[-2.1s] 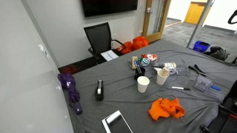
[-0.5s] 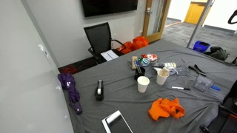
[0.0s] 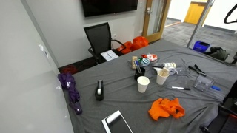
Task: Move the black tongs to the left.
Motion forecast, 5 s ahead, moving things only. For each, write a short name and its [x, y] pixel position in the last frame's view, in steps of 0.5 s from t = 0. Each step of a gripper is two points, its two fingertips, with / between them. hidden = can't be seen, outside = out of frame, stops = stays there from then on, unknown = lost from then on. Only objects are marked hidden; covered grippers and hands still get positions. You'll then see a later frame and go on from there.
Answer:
gripper: outside [227, 52]/[221, 53] [217, 50]/[210, 52] [217, 50]/[210, 51] [219, 46]/[212, 45] [210, 49]/[201, 48] [206, 54]/[197, 54] [205, 53]/[196, 54] [205, 58]/[195, 59] [201, 64]/[192, 65] [201, 66]/[192, 67]

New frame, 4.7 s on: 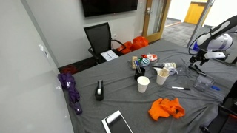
black tongs: [197, 70] [197, 70] [197, 70] [196, 70] [196, 70] [198, 67] [199, 63] [202, 61] [205, 63] [205, 66] [204, 69]
gripper: [201, 65]/[192, 66] [201, 66]/[193, 67] [201, 69]/[193, 70] [198, 70]/[192, 71] [196, 71]/[194, 71] [197, 69]/[196, 69] [199, 63]/[198, 63] [200, 60]/[199, 60] [203, 63]/[202, 63] [203, 67]/[202, 67] [202, 68]/[202, 68]

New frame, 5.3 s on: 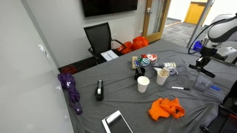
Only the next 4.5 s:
black tongs: [202, 71] [197, 79] [189, 87] [184, 91] [184, 94] [185, 95] [183, 97] [180, 98] stops
gripper: [199, 71]/[199, 71] [195, 80]/[194, 81] [187, 88]/[187, 88] [181, 93]/[181, 93] [180, 93]/[180, 93] [183, 96]/[182, 97] [182, 96]/[182, 96] [183, 94]/[181, 96] [189, 92]/[184, 97] [193, 84]/[187, 89]

